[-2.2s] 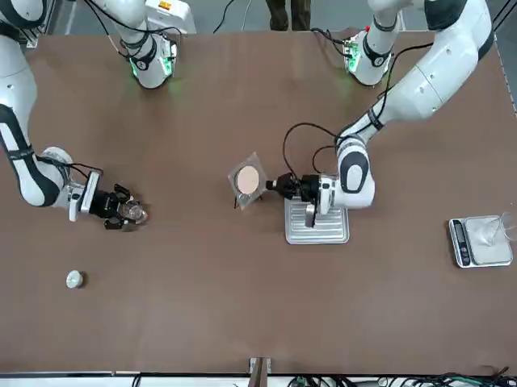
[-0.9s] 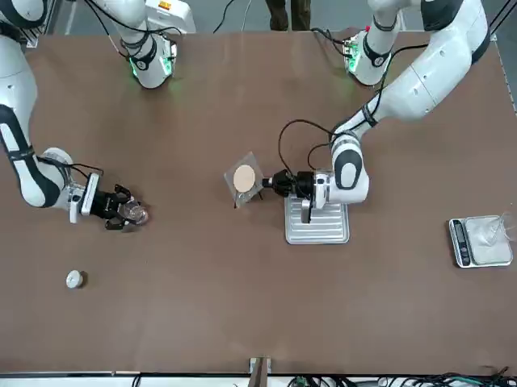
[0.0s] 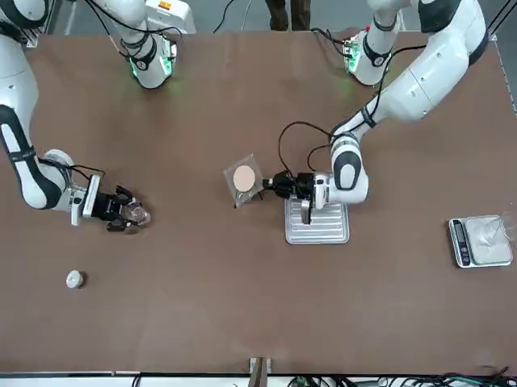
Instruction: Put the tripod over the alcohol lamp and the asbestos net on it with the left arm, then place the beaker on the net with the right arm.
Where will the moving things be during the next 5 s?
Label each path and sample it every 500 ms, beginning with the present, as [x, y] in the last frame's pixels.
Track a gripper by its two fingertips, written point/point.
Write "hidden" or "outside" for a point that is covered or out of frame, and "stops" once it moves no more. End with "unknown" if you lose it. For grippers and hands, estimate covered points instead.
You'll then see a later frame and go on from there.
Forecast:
small glass beaker: [137, 214] [138, 215] [139, 216] [146, 220] [165, 216] [190, 207] [216, 193] [234, 176] [238, 169] [242, 170] [244, 169]
left gripper: [137, 224]/[141, 205] [138, 225]/[142, 206] [140, 226]/[144, 206] [149, 230]/[152, 210] [168, 227]/[171, 205] [193, 219]/[194, 194] [217, 205]/[219, 180] [234, 188]/[238, 165] [239, 181]/[243, 160] [242, 182]/[246, 161] [245, 180]/[248, 159]
right gripper: [263, 182]/[263, 186] [267, 186]/[268, 193] [271, 190]/[274, 199] [300, 199]/[304, 209] [339, 199]/[344, 207] [383, 191]/[386, 197] [421, 184]/[435, 186] [446, 168]/[477, 166] [456, 139]/[494, 138] [457, 129]/[496, 129] [458, 130]/[497, 130]

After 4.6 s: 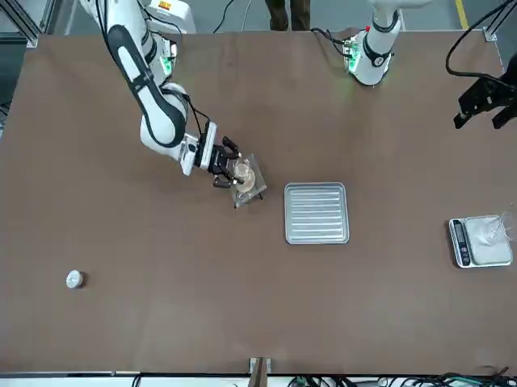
left gripper: [242, 182]/[246, 161] [246, 180]/[249, 159] [246, 180]/[250, 160] [246, 181]/[249, 160] [245, 183]/[248, 160] [241, 186]/[245, 160] [237, 190]/[242, 159] [235, 192]/[240, 159] [226, 191]/[231, 158] [207, 193]/[215, 160] [180, 210]/[191, 175]
right gripper: [456, 127]/[496, 127] [458, 131]/[497, 131] [455, 147]/[494, 145] [457, 147]/[497, 145] [460, 147]/[499, 144] [461, 148]/[501, 145] stops

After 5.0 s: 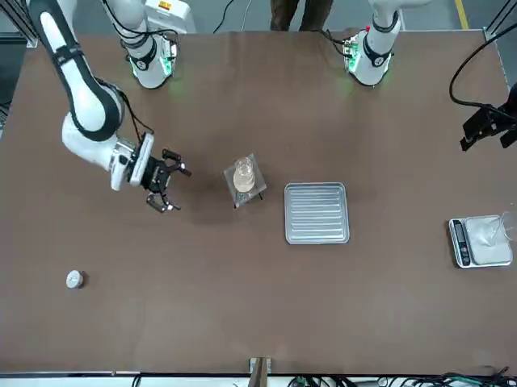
left gripper: [180, 210]/[191, 175] [160, 223]/[175, 188] [140, 236]/[159, 201] [125, 244]/[151, 215] [115, 248]/[143, 228] [109, 241]/[138, 229] [96, 234]/[126, 227] [72, 227]/[105, 224] [36, 190]/[71, 193] [36, 158]/[74, 159] [44, 163]/[81, 163]

